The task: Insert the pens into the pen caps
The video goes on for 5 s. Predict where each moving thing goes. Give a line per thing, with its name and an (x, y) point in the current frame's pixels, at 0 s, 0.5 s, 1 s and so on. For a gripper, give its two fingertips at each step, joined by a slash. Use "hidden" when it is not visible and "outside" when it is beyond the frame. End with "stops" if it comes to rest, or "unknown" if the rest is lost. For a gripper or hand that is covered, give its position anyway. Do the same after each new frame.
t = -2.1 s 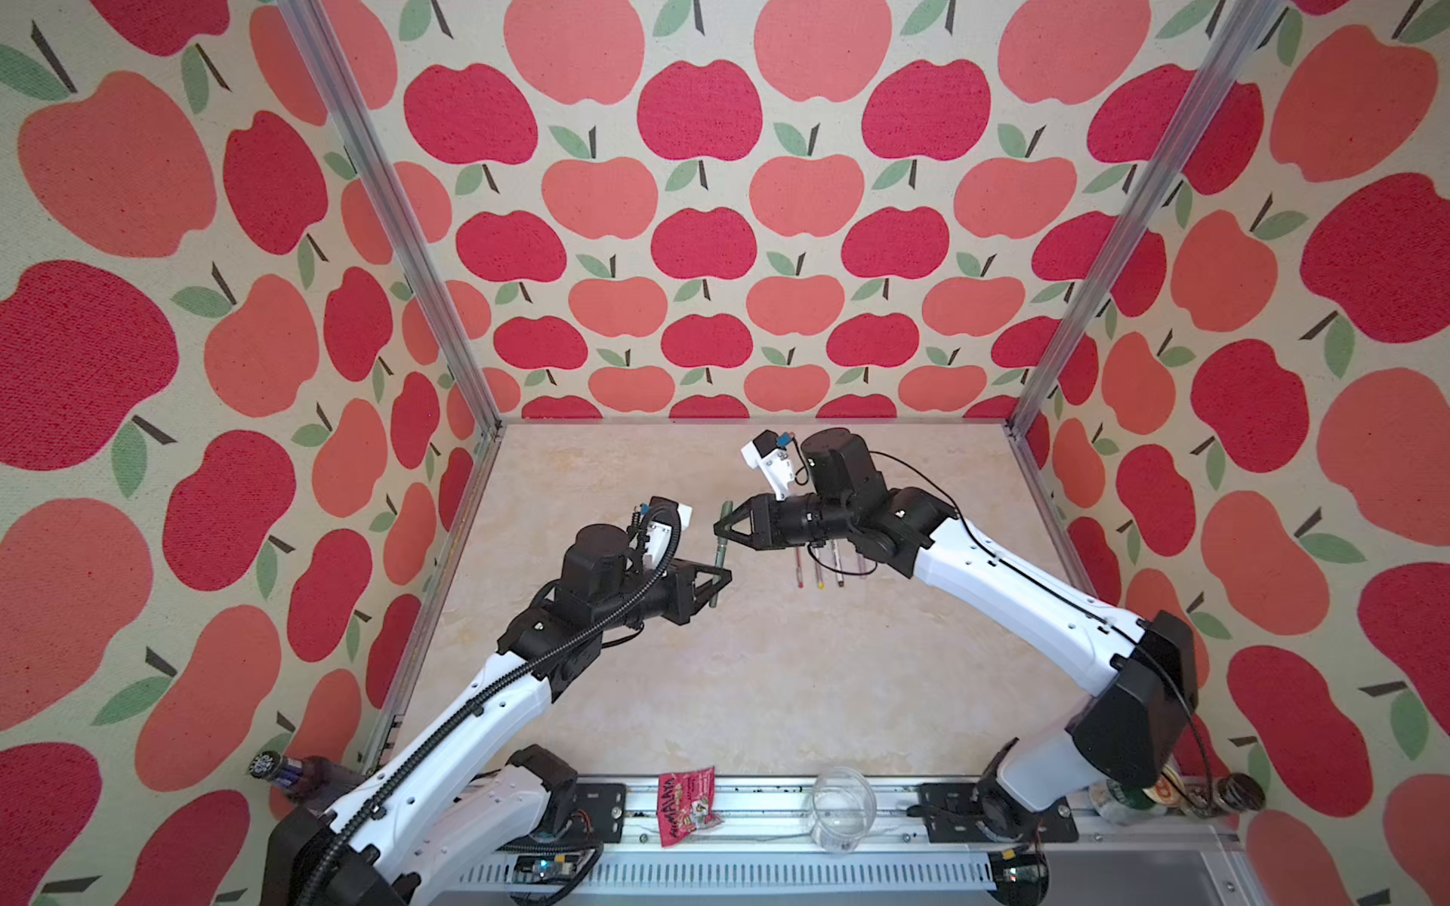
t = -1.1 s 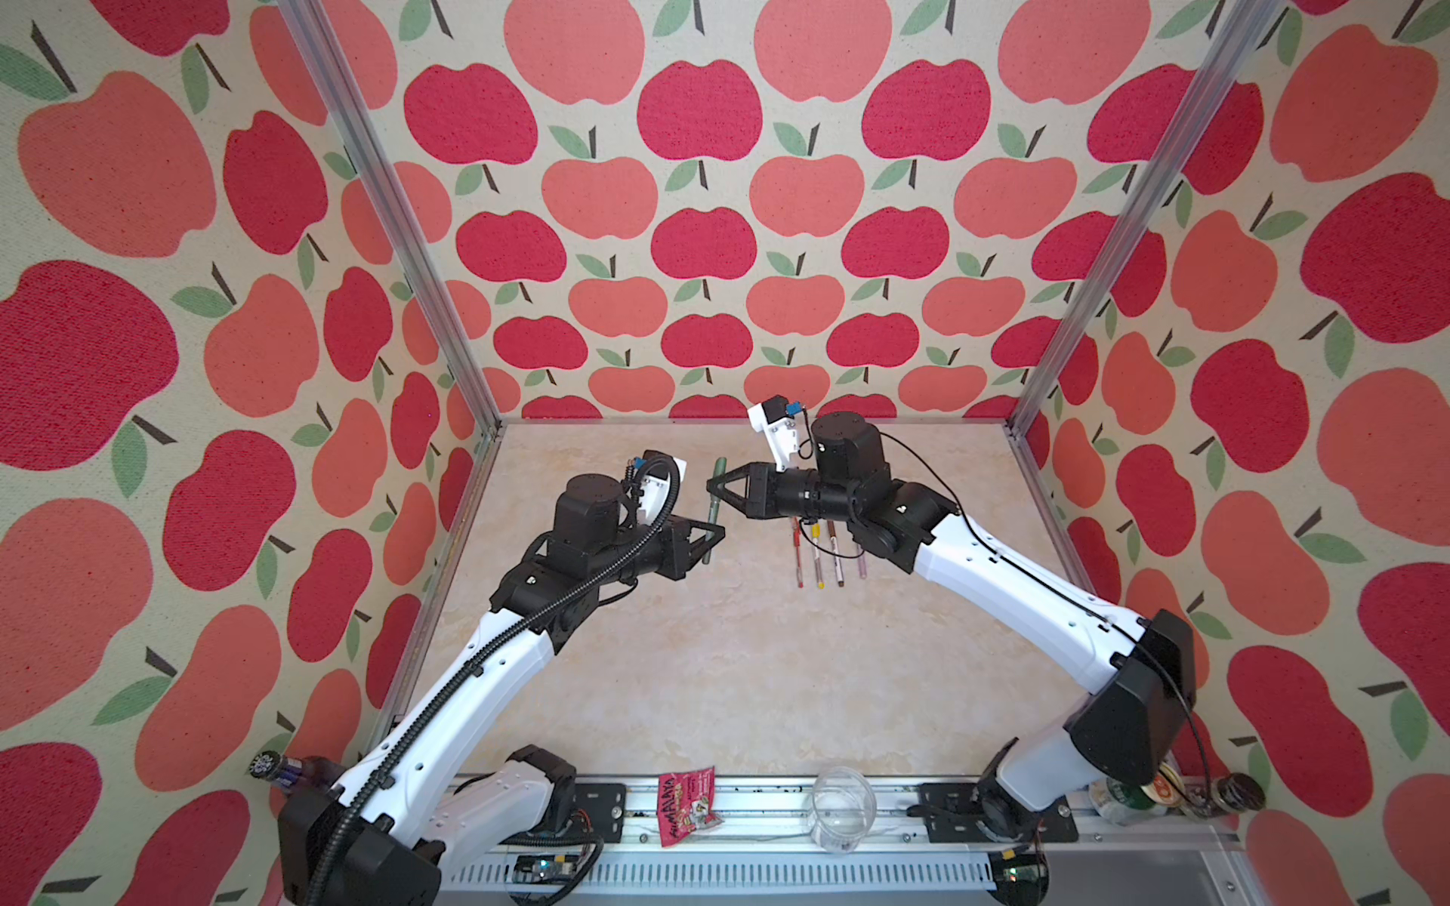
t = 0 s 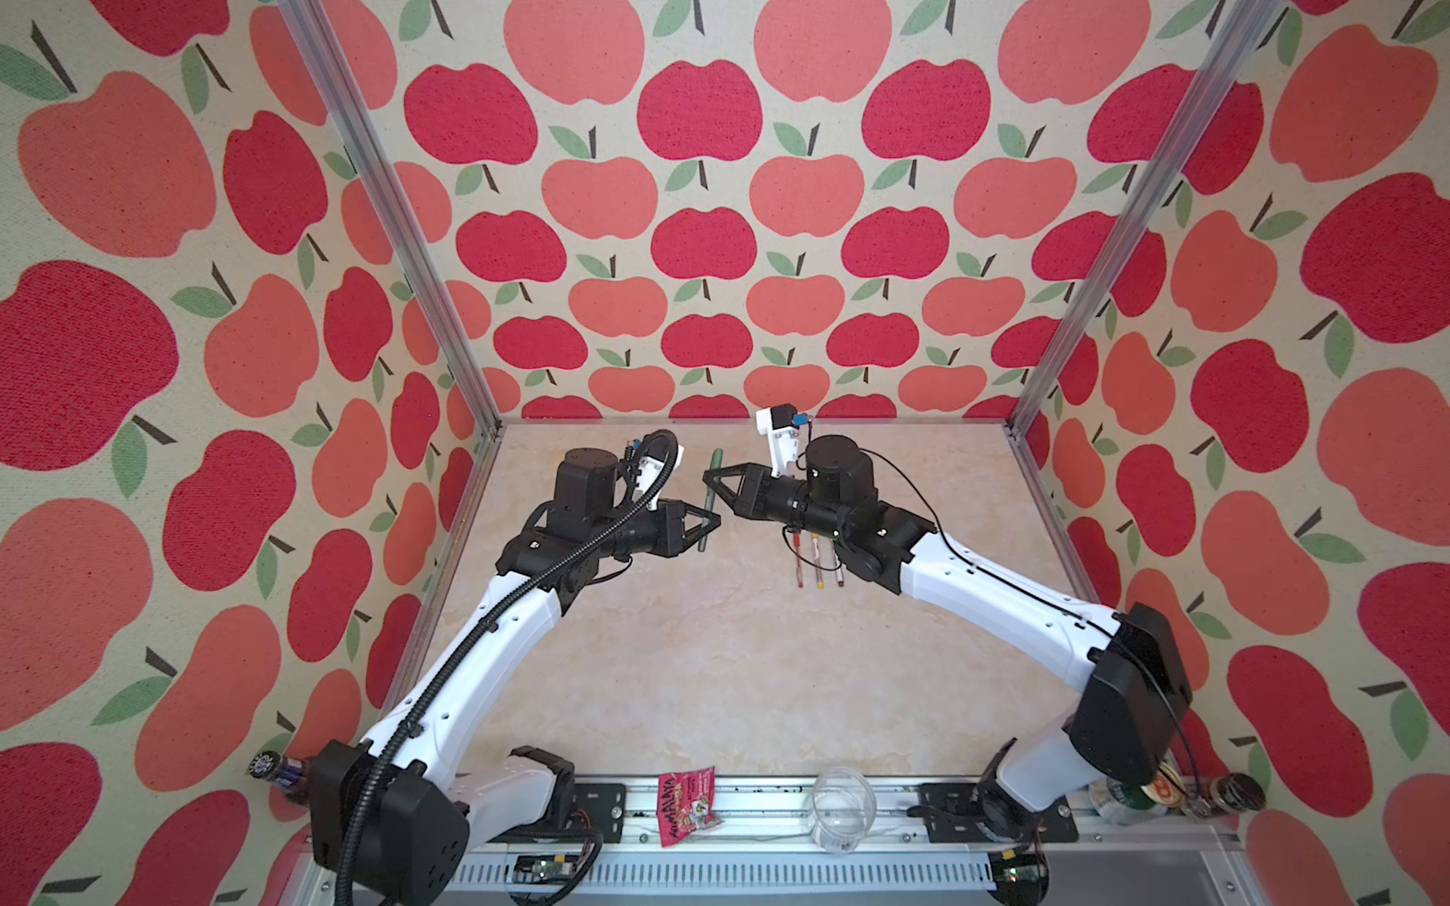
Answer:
green pen: (707, 510) (702, 511) (693, 516) (723, 540) (736, 553) (736, 559) (741, 561) (747, 561) (763, 558) stops
robot's left gripper: (713, 515)/(716, 516) (709, 519)/(713, 519) (700, 526)/(704, 526) (730, 545)/(735, 544) (738, 565)/(743, 564) (735, 573)/(742, 573) (735, 572)/(742, 572) (748, 570)/(752, 570) (766, 564)/(770, 563) stops
robot's right gripper: (703, 482)/(708, 483) (699, 481)/(704, 481) (731, 476)/(745, 478) (810, 509)/(827, 513) (853, 519)/(870, 524) (864, 523)/(881, 528) stops

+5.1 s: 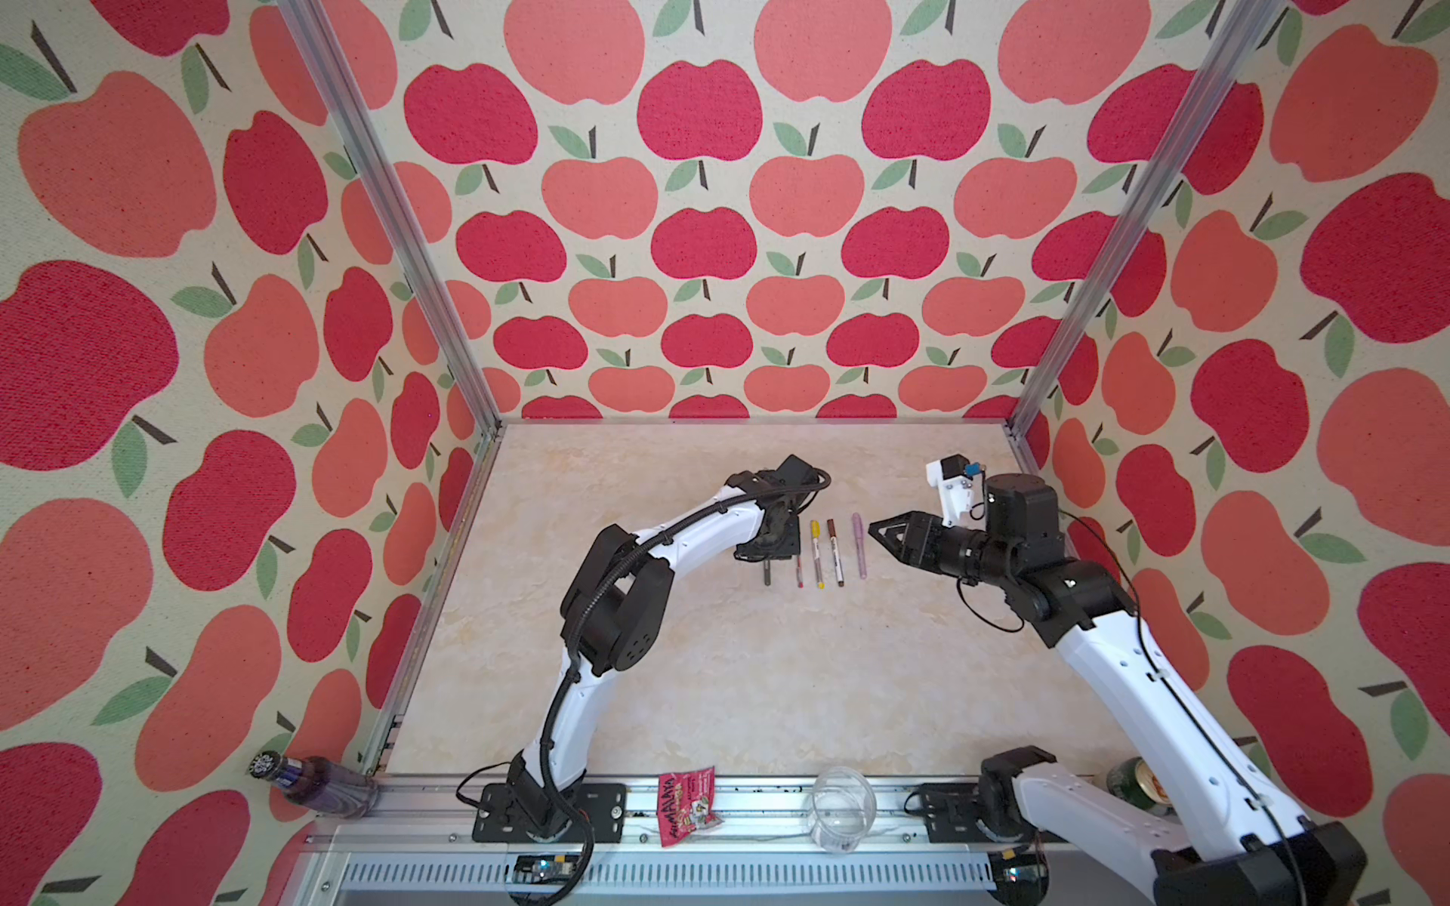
red pen: (797, 557) (797, 557) (797, 557) (797, 557) (793, 557) (789, 559) (782, 555) hidden (726, 573) stops
robot's left gripper: (766, 553)/(781, 552) (797, 547)/(815, 548) (791, 565)/(807, 566) (790, 570)/(802, 571) (792, 569)/(797, 569) (791, 571)/(794, 571) (783, 564)/(787, 564) (745, 575)/(749, 575) (722, 589)/(725, 589) stops
robot's right gripper: (871, 528)/(887, 533) (883, 522)/(899, 528) (893, 520)/(909, 527) (893, 523)/(909, 530) (894, 523)/(909, 530) (894, 523)/(909, 530) (885, 526)/(901, 534) (829, 512)/(851, 516) (783, 515)/(806, 512) (783, 525)/(801, 522) (790, 526)/(803, 524)

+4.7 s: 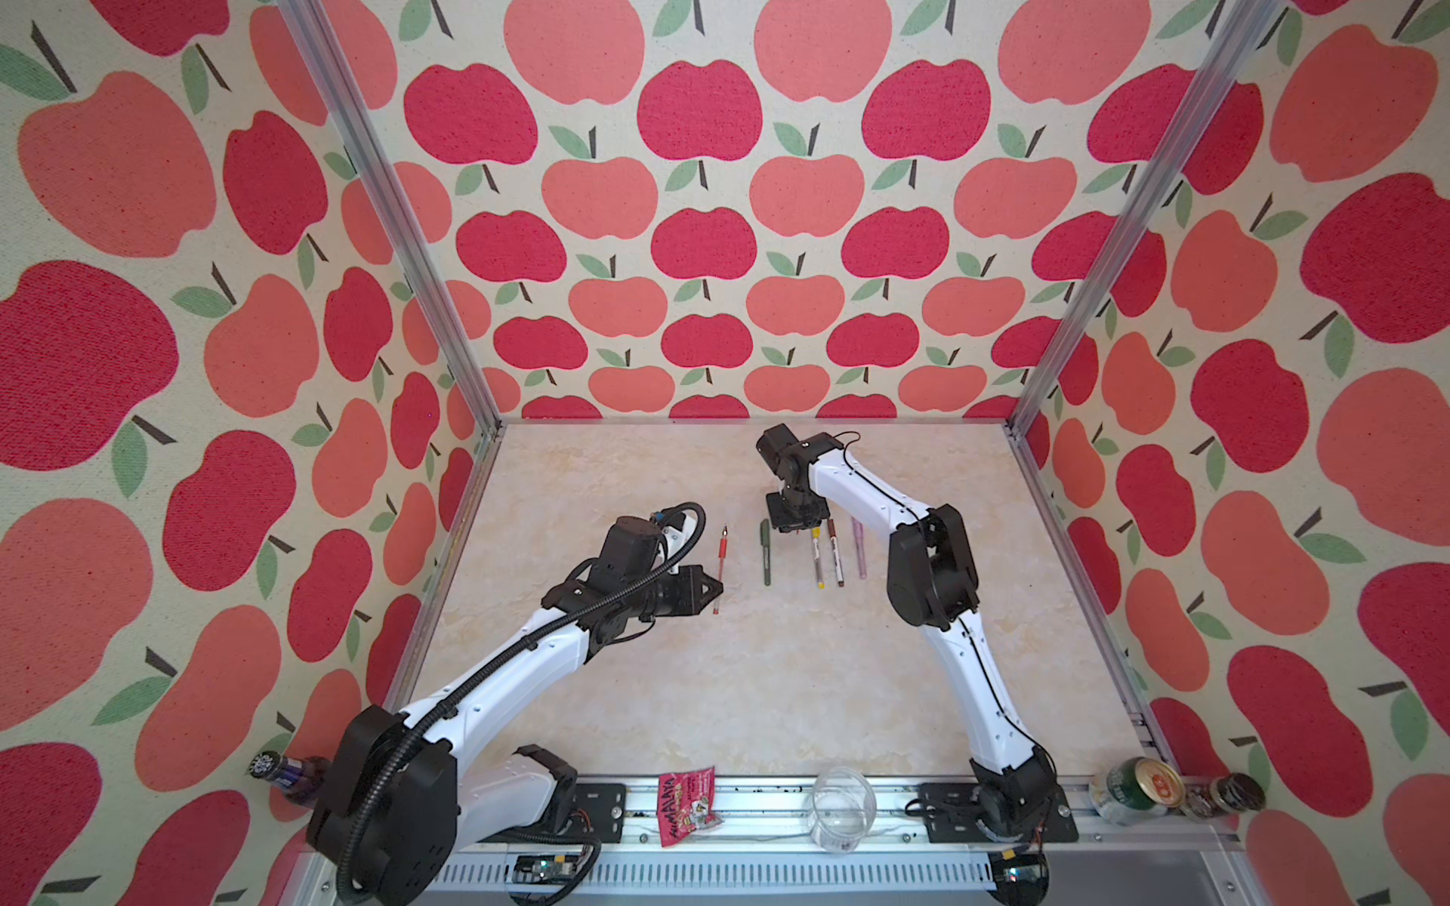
red pen: (721, 569) (719, 567) (718, 566) (725, 571) (752, 584) (761, 576) (769, 567) stops
red pen cap: (795, 523) (795, 523) (795, 523) (800, 523) (791, 503) (783, 506) (776, 509) (771, 511) (768, 514) stops
robot's left gripper: (718, 588)/(721, 588) (715, 585)/(717, 585) (716, 584)/(719, 584) (723, 589)/(726, 589) (750, 601)/(752, 601) (765, 589)/(768, 588) (769, 587)/(771, 586) (766, 583)/(768, 583) stops
robot's right gripper: (786, 528)/(801, 526) (790, 522)/(801, 521) (791, 521)/(797, 520) (795, 520)/(799, 520) (788, 495)/(792, 496) (782, 492)/(785, 493) (774, 499)/(778, 501) (773, 502)/(776, 504) (768, 506)/(772, 507) (769, 508)/(772, 510) (762, 516)/(766, 517)

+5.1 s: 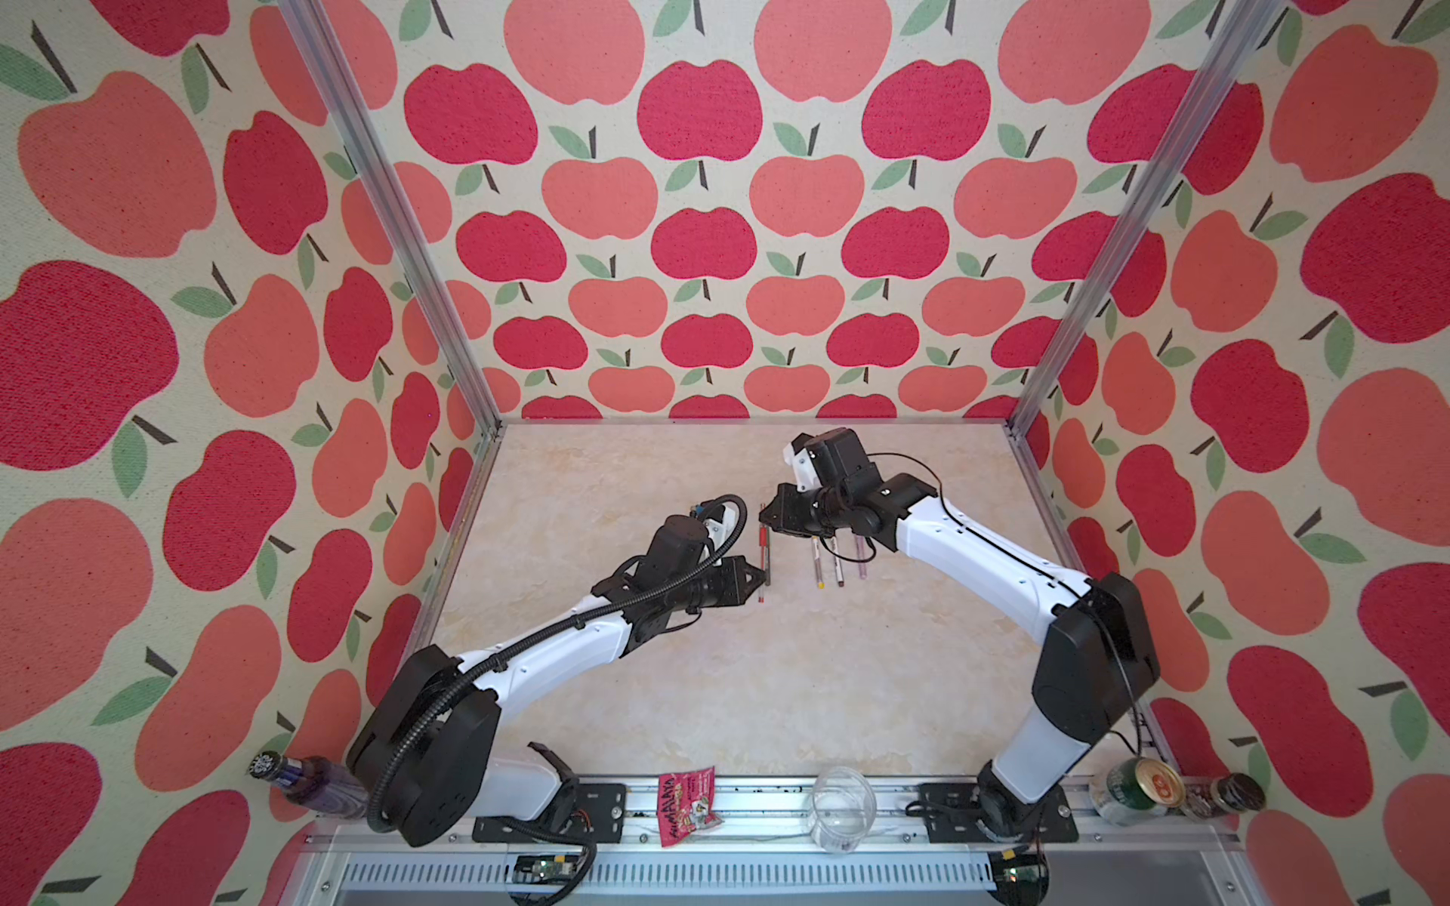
red pen: (761, 562) (749, 560) (739, 560) (739, 563) (738, 563) (735, 560) (734, 556) (729, 557) (733, 547) (738, 556) (746, 561)
robot's left gripper: (760, 576)/(763, 575) (749, 570)/(752, 570) (737, 580)/(740, 580) (736, 579)/(739, 580) (734, 576)/(737, 577) (730, 569)/(733, 570) (728, 564)/(732, 565) (725, 566)/(727, 567) (725, 566)/(728, 567) (738, 568)/(741, 568) (744, 569)/(747, 569)
robot's right gripper: (761, 517)/(765, 518) (754, 509)/(773, 512) (752, 487)/(775, 491) (744, 502)/(765, 505) (746, 509)/(752, 510) (741, 503)/(745, 504) (737, 503)/(742, 504) (731, 511)/(735, 511) (732, 508)/(737, 509) (760, 486)/(780, 492) (809, 510)/(830, 516)

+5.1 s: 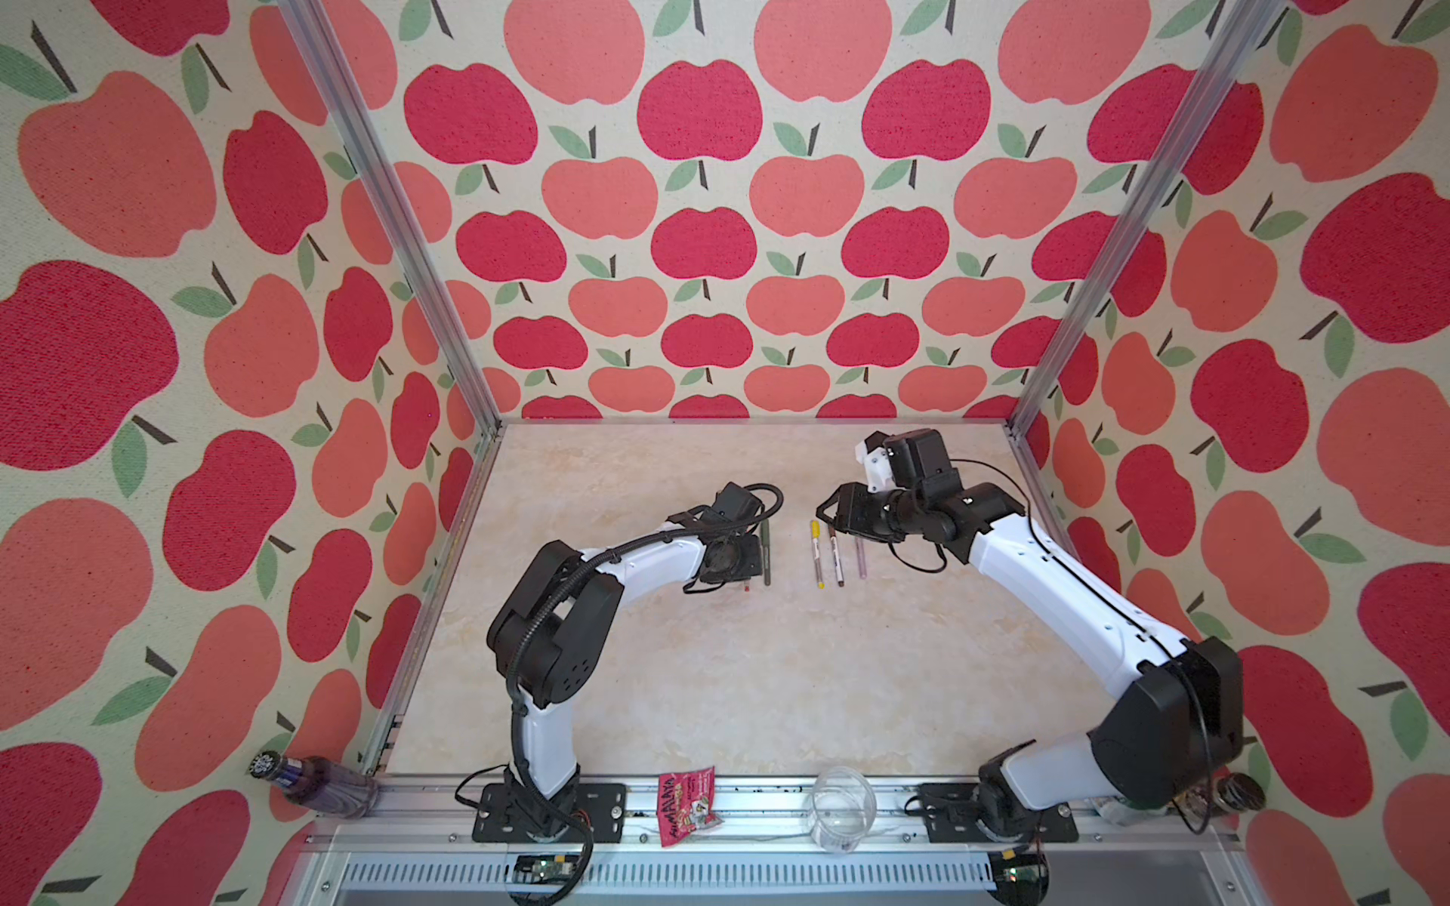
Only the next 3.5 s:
robot's left gripper: (745, 568)/(747, 568) (745, 567)/(748, 567) (729, 564)/(750, 562) (647, 460)/(686, 453) (525, 543)/(584, 528) (516, 569)/(570, 556) (533, 549)/(586, 541) (535, 547)/(587, 540)
robot's right gripper: (818, 511)/(839, 518) (846, 517)/(867, 525) (854, 515)/(875, 523) (917, 480)/(940, 490) (927, 533)/(953, 536) (939, 548)/(966, 548) (928, 540)/(983, 540) (925, 540)/(980, 538)

